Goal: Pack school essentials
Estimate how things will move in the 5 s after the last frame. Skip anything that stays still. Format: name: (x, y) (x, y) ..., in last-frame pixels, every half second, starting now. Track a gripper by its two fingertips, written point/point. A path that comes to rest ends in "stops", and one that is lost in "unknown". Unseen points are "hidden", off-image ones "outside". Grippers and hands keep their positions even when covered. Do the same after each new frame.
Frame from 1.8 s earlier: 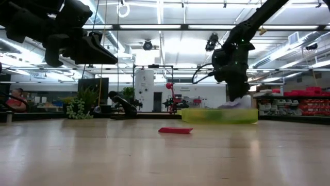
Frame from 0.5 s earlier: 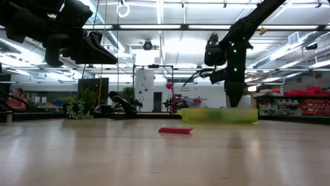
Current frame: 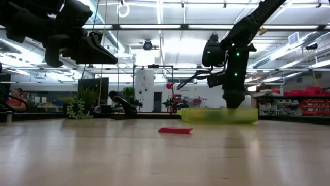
robot's right gripper: (231, 116)/(232, 111) (232, 115)/(232, 110) (233, 110)/(234, 107) (236, 118)/(236, 115) (234, 113)/(234, 111) (234, 114)/(233, 113) (234, 114)/(234, 114) (232, 113)/(232, 113) (238, 118)/(238, 118) (234, 112)/(234, 112) (237, 118)/(237, 118)

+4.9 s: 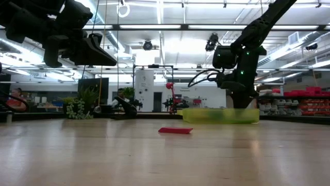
robot's left gripper: (117, 64)/(117, 64) (117, 64)/(117, 64) (117, 65)/(116, 65) (116, 65)/(116, 66) (114, 69)/(113, 69) (105, 55)/(104, 55) (96, 44)/(94, 43) (86, 43)/(84, 42) (79, 36)/(77, 35) (73, 34)/(71, 33) (73, 36)/(71, 35)
robot's right gripper: (237, 118)/(237, 118) (236, 116)/(236, 116) (231, 110)/(231, 110) (225, 104)/(225, 104) (196, 82)/(196, 82) (184, 66)/(187, 69) (178, 49)/(183, 56) (174, 54)/(179, 62) (162, 62)/(169, 70) (156, 81)/(165, 87) (167, 120)/(172, 116)

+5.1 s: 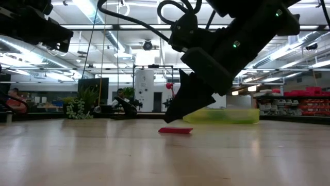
red eraser: (176, 130) (176, 128) (179, 125) (182, 108) (192, 105) (201, 102) (210, 101) (213, 117) stops
robot's left gripper: (73, 36)/(71, 34) (73, 38)/(71, 37) (73, 38)/(71, 37) (73, 38)/(71, 37) (73, 38)/(71, 37) (73, 38)/(71, 37) (73, 39)/(71, 37) (73, 39)/(71, 38) (73, 39)/(71, 38) (79, 41)/(78, 41) (87, 49)/(87, 49)
robot's right gripper: (167, 120)/(173, 116) (176, 131)/(180, 127) (181, 132)/(183, 130) (184, 115)/(184, 114) (189, 80)/(189, 80) (214, 100)/(214, 100) (211, 101)/(210, 102) (212, 113)/(212, 113) (209, 100)/(209, 100) (216, 70)/(216, 72) (231, 56)/(231, 59)

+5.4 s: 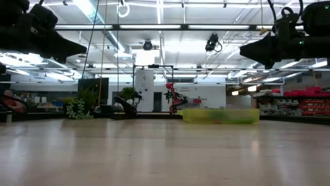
robot's right gripper: (239, 50)/(239, 54) (242, 47)/(242, 49) (249, 71)/(249, 71) stops

